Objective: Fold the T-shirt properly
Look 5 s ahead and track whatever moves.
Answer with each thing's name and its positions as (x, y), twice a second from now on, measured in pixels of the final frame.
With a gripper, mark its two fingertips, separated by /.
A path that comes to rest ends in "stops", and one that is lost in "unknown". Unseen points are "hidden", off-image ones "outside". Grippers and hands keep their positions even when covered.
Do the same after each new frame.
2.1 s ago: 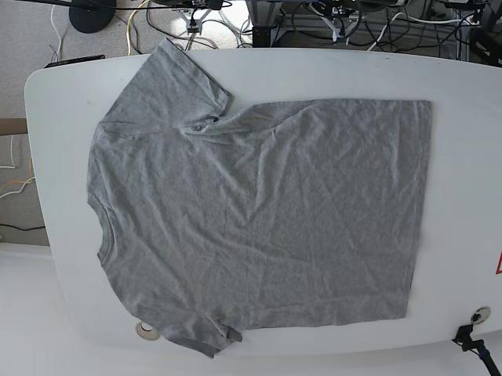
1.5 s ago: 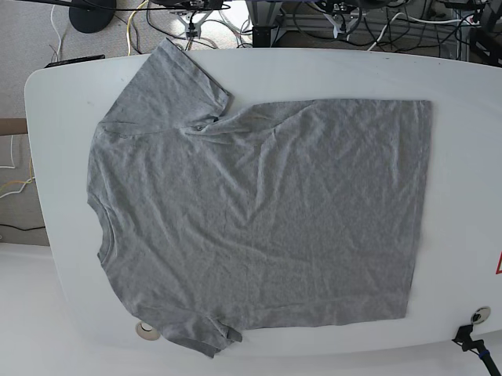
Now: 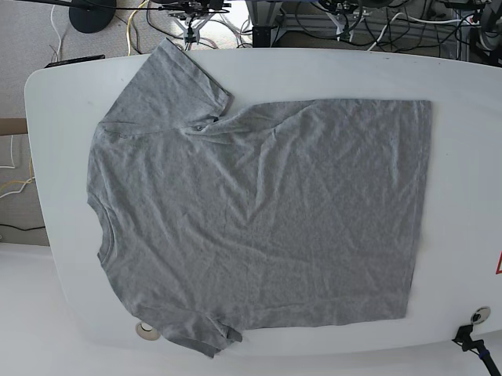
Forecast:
robot's left gripper: (339, 13)/(339, 13) (339, 15)/(339, 15) (342, 11)/(342, 11) (342, 11)/(342, 11) (342, 11)/(342, 11) (345, 4)/(345, 4) outside (388, 2)/(385, 1) (402, 19)/(385, 14) (402, 64)/(385, 59) (407, 100)/(389, 97)
robot's right gripper: (199, 18)/(199, 18) (199, 17)/(199, 17) (196, 2)/(196, 2) outside outside outside outside outside (197, 8)/(171, 10) (196, 45)/(169, 47) (185, 72)/(159, 71)

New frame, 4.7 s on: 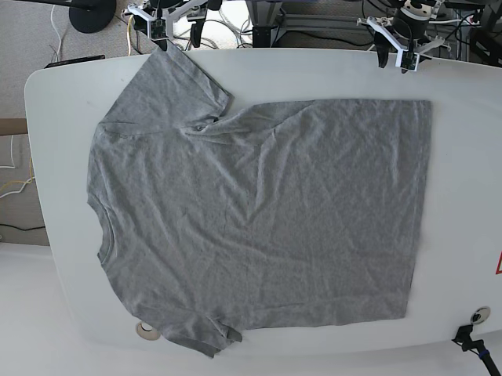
robot's left gripper: (403, 76)/(385, 72) (421, 113)/(403, 113) (415, 116)/(397, 115) (417, 120)/(402, 121) (432, 124)/(417, 126) (456, 132)/(441, 134) (456, 129)/(442, 131) (455, 126)/(441, 130) (444, 117)/(428, 121) (421, 117)/(405, 119) (418, 127)/(403, 129)
robot's right gripper: (194, 51)/(167, 52) (169, 79)/(145, 74) (138, 90)/(123, 80) (142, 87)/(129, 76) (152, 81)/(139, 70) (173, 80)/(160, 70) (177, 69)/(171, 65) (175, 69)/(175, 68) stops

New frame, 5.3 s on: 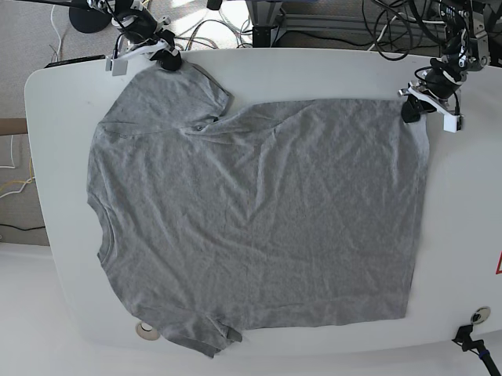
grey T-shirt: (253, 207) (254, 198) (260, 192) (258, 205) (262, 217) (263, 223) (264, 227) (265, 230) stops
robot's left gripper: (411, 125)/(410, 125) (405, 110)/(404, 110) (430, 101)/(430, 101) (424, 167)/(424, 167) (421, 191)/(421, 191) (427, 192)/(427, 192) (415, 205)/(415, 205) (427, 220)/(426, 220) (449, 224)/(431, 227) (477, 246)/(455, 244) (454, 200)/(431, 193)
robot's right gripper: (175, 72)/(175, 72) (175, 62)/(174, 62) (163, 69)/(163, 69) (151, 132)/(150, 132) (155, 191)/(155, 191) (158, 217)/(158, 216) (154, 235)/(154, 235) (151, 250)/(151, 250) (163, 256)/(153, 244) (144, 254)/(116, 244) (124, 183)/(90, 184)

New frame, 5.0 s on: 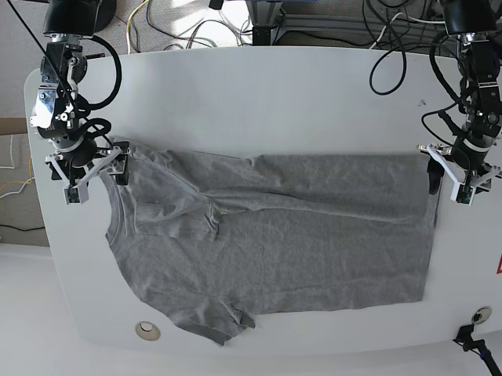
grey T-shirt: (265, 233) (265, 233) (265, 232) (264, 232) (264, 232) (264, 232) (267, 231) (272, 207) (276, 162) (278, 149) (278, 149)
robot's left gripper: (456, 203)/(433, 196) (445, 186)/(432, 182) (454, 188)/(441, 184) (468, 190)/(456, 188) (468, 187)/(441, 184) (448, 171)/(420, 168) (433, 170)/(428, 170) (438, 142)/(433, 141) (452, 97)/(447, 95) (456, 88)/(451, 87) (471, 98)/(438, 86)
robot's right gripper: (124, 186)/(90, 187) (115, 171)/(83, 172) (124, 166)/(93, 164) (113, 166)/(110, 166) (117, 165)/(115, 164) (118, 164)/(116, 164) (121, 164)/(120, 164) (126, 129)/(125, 129) (118, 83)/(116, 83) (113, 76)/(111, 76) (117, 82)/(101, 84)

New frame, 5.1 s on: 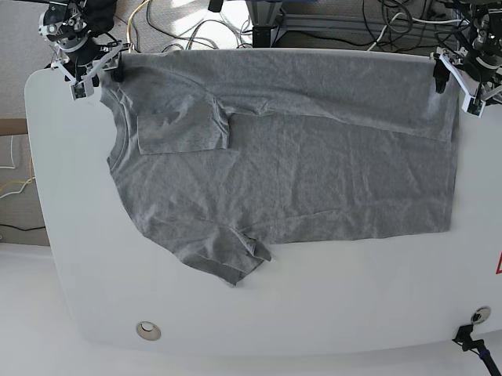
robot's left gripper: (476, 109)/(443, 97) (483, 184)/(448, 175) (467, 220)/(436, 215) (469, 228)/(440, 227) (473, 227)/(445, 229) (473, 227)/(445, 229) (459, 220)/(431, 223) (458, 224)/(430, 227) (439, 227)/(433, 228) (437, 227)/(436, 227) (447, 224)/(446, 224)
robot's right gripper: (118, 84)/(99, 87) (112, 141)/(91, 144) (136, 218)/(116, 220) (140, 249)/(122, 247) (157, 239)/(139, 237) (159, 238)/(151, 238) (158, 234)/(156, 234) (158, 234)/(156, 234) (158, 231)/(156, 231) (157, 230)/(155, 230) (146, 233)/(144, 233)

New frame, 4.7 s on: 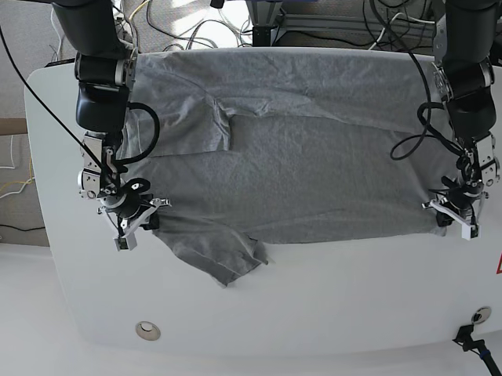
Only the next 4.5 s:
grey T-shirt: (278, 149) (279, 136) (281, 124) (284, 115) (284, 113) stops
robot's left gripper: (445, 229)/(445, 229) (449, 219)/(448, 219) (455, 193)/(454, 193) (466, 173)/(465, 173) (488, 173)/(451, 161) (498, 191)/(460, 179) (497, 190)/(459, 178) (497, 190)/(459, 178) (497, 190)/(459, 178) (490, 188)/(452, 177)
robot's right gripper: (155, 231)/(153, 231) (146, 226)/(144, 227) (145, 200)/(143, 201) (146, 166)/(144, 166) (160, 181)/(127, 194) (208, 202)/(177, 211) (228, 191)/(205, 199) (223, 192)/(222, 193) (206, 172)/(205, 173) (199, 110)/(199, 110)

